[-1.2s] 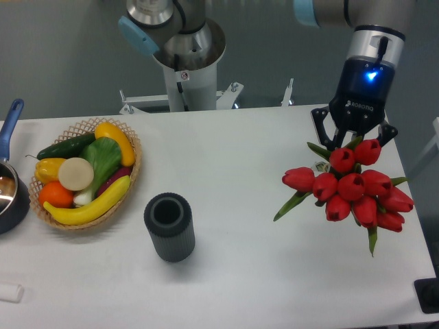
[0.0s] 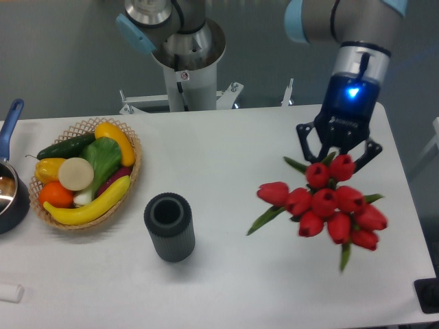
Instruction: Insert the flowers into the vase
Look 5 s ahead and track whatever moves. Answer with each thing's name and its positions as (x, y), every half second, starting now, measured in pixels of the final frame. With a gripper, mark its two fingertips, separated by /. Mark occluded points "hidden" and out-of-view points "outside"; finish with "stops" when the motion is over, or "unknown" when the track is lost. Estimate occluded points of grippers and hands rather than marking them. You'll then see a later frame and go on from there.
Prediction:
red tulip bouquet: (325, 204) (269, 187) (213, 169) (171, 160) (138, 158) (127, 167) (132, 185) (136, 196) (140, 203) (141, 206) (143, 209)
gripper: (331, 193)/(316, 188) (277, 215)/(263, 208) (228, 194)/(216, 185) (185, 178)/(175, 168) (151, 179)/(142, 169) (148, 185)/(140, 175) (154, 199)/(146, 188) (156, 206)/(148, 196) (158, 212)/(150, 202) (158, 213)/(151, 203) (160, 216)/(151, 204)

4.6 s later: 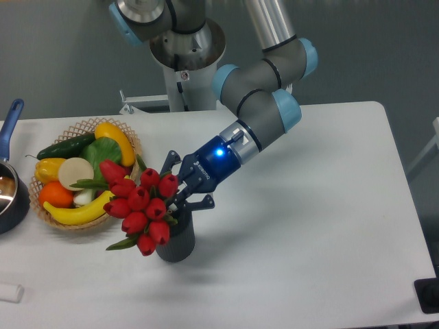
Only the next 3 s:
gripper: (158, 213)/(150, 202) (160, 217)/(151, 205) (168, 222)/(151, 199) (184, 227)/(156, 193) (211, 218)/(180, 190) (281, 199)/(241, 180) (340, 160)/(293, 151)

